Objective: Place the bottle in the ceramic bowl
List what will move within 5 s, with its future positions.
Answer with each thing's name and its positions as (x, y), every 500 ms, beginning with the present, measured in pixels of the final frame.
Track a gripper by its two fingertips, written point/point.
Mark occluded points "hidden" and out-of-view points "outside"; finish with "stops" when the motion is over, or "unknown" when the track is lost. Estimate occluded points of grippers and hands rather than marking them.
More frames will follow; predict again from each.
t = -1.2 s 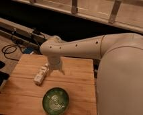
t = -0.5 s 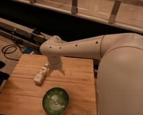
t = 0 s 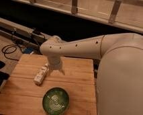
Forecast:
robot's right gripper: (50, 77)/(64, 75) (50, 77)/(64, 75) (50, 75)/(64, 74) (43, 71)/(56, 69) (40, 70)/(54, 68) (42, 71)/(56, 70) (37, 77)/(50, 74) (33, 78)/(46, 74) (35, 77)/(48, 74) (36, 78)/(48, 76) (31, 82)/(43, 78)

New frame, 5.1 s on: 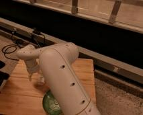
small white bottle: (42, 75) (43, 75) (44, 75) (45, 73) (50, 75) (58, 79) (66, 84) (66, 87) (63, 90) (57, 94) (58, 95)
robot's right gripper: (31, 82)/(43, 79) (38, 80)/(49, 78) (40, 80)/(50, 78) (44, 79)/(46, 78) (44, 74)/(45, 74) (52, 75)/(53, 75) (65, 85)/(66, 85) (70, 90)/(71, 90) (65, 92)/(66, 92) (58, 97)/(59, 97) (57, 99)/(61, 97)

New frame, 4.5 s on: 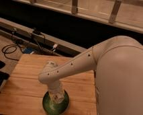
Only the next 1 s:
robot's right gripper: (58, 97)/(59, 97) (57, 99)/(61, 97) (52, 103)/(65, 93)

